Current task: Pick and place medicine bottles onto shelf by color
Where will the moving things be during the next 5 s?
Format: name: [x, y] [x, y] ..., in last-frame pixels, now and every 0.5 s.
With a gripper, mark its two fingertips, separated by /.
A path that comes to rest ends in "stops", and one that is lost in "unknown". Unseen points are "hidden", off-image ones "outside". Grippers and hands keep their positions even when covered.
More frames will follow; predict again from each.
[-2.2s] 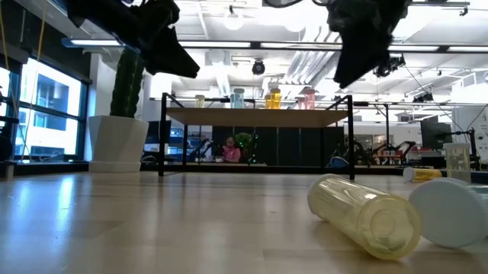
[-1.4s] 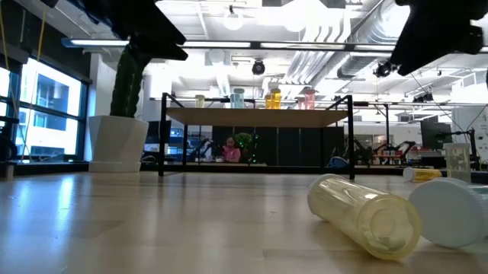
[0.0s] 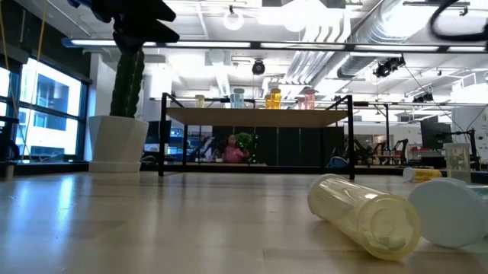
pale yellow medicine bottle: [458, 164] [458, 164] [458, 164] [458, 164] [458, 164] [458, 164] [438, 131] [363, 83] [287, 64] [237, 62] [226, 60]
robot's left gripper: [177, 38]/[173, 20] [178, 38]/[173, 20] [178, 38]/[173, 20] [178, 38]/[173, 20] [178, 38]/[173, 20] [178, 37]/[173, 21] [178, 37]/[173, 21] [178, 50]/[169, 34] [193, 54]/[185, 46] [207, 39]/[205, 29] [215, 46]/[213, 35]
robot's right gripper: outside outside [486, 163]/outside [460, 178]/[474, 176] [445, 174]/[461, 173] [452, 181]/[460, 179] [445, 157]/[450, 158] [361, 91]/[364, 94] [267, 71]/[269, 76] [231, 74]/[232, 79] [219, 70]/[220, 74]

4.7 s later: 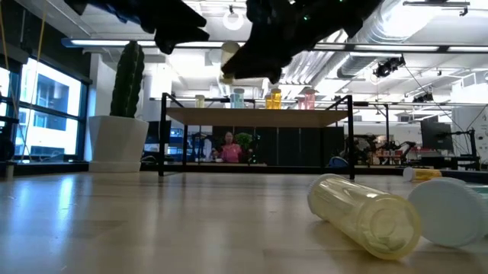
pale yellow medicine bottle: [229, 62] [224, 59] [224, 59] [224, 59] [224, 59] [222, 58] [214, 53] [205, 47] [197, 72] [197, 89] [198, 97]
robot's left gripper: [208, 37]/[205, 25] [221, 48]/[220, 37] [230, 54]/[229, 43] [229, 55]/[229, 45] [229, 53]/[229, 46] [229, 52]/[228, 45] [229, 54]/[229, 49] [206, 40]/[209, 37] [190, 67]/[195, 65] [198, 85]/[203, 84] [196, 93]/[201, 92]
robot's right gripper: [223, 72]/[224, 77] [218, 69]/[219, 73] [218, 69]/[219, 73] [218, 69]/[219, 73] [218, 69]/[219, 73] [218, 68]/[220, 75] [235, 59]/[238, 71] [259, 36]/[260, 48] [261, 30]/[263, 42] stops

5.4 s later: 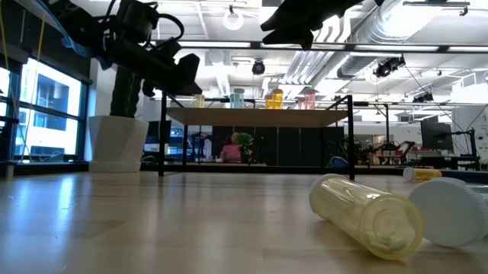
robot's left gripper: [196, 93]/[201, 92] [195, 96]/[201, 95] [193, 97]/[200, 95] [192, 97]/[201, 95] [192, 94]/[202, 92] [192, 77]/[201, 72] [184, 55]/[191, 48] [186, 56]/[189, 45] [181, 42]/[179, 26] [176, 34]/[171, 13] [173, 32]/[168, 11]
robot's right gripper: [262, 30]/[263, 43] [263, 32]/[264, 45] [263, 33]/[264, 45] [263, 33]/[264, 45] [263, 33]/[264, 45] [267, 38]/[269, 50] [299, 55]/[301, 69] [360, 85]/[368, 95] [421, 90]/[435, 96] outside outside

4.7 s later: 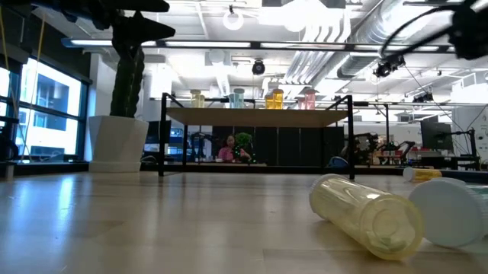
pink medicine bottle: hidden hidden hidden hidden hidden [467, 126] [368, 42] [333, 0] hidden hidden hidden
robot's left gripper: [174, 31]/[168, 10] [172, 31]/[168, 9] [172, 31]/[168, 9] [172, 32]/[167, 10] [171, 32]/[167, 10] [172, 32]/[167, 10] [176, 21]/[173, 3] outside outside [204, 4]/outside [225, 8]/outside
robot's right gripper: outside outside outside outside outside [463, 137]/[473, 140] [356, 42]/[362, 48] outside/[326, 3] outside outside outside

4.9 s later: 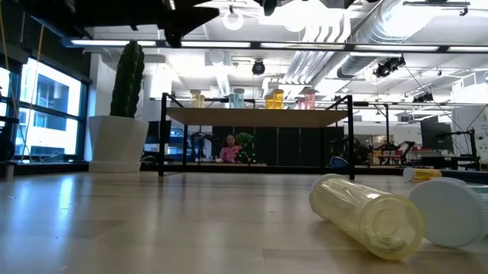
pink medicine bottle: hidden hidden [232, 0] [232, 0] [230, 19] [224, 56] [225, 54] [226, 49] [226, 50] [250, 39] [280, 24]
robot's left gripper: [219, 10]/outside [238, 5]/outside [238, 1]/outside [239, 4]/outside [237, 32]/[238, 27] [226, 74]/[227, 70] [227, 72]/[228, 68] [230, 65]/[231, 61] [229, 66]/[231, 62] stops
robot's right gripper: outside outside outside outside [244, 13]/[246, 28] [246, 3]/[249, 15] [228, 31]/[231, 43] [221, 30]/[224, 42] [223, 36]/[224, 41] [226, 35]/[227, 41] outside/[271, 5]

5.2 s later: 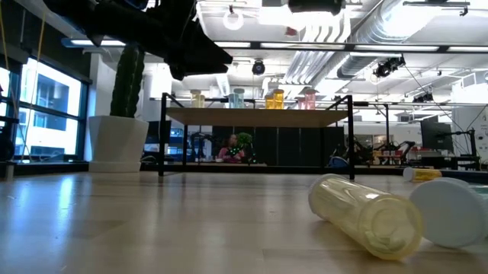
pink medicine bottle: [292, 18] [301, 47] [309, 76] [315, 94] stops
robot's left gripper: [228, 69]/[231, 61] [228, 69]/[231, 61] [228, 69]/[231, 61] [228, 69]/[231, 61] [228, 69]/[231, 61] [228, 69]/[231, 61] [227, 70]/[231, 62] [225, 76]/[228, 69] stops
robot's right gripper: [288, 7]/[289, 11] [298, 63]/[301, 66] [306, 85]/[310, 87] [310, 89]/[314, 90] [309, 90]/[315, 93] [309, 90]/[316, 92] [312, 75]/[318, 78] [333, 66]/[335, 73] [359, 78]/[364, 82] [381, 70]/[392, 72] [407, 92]/[420, 93]

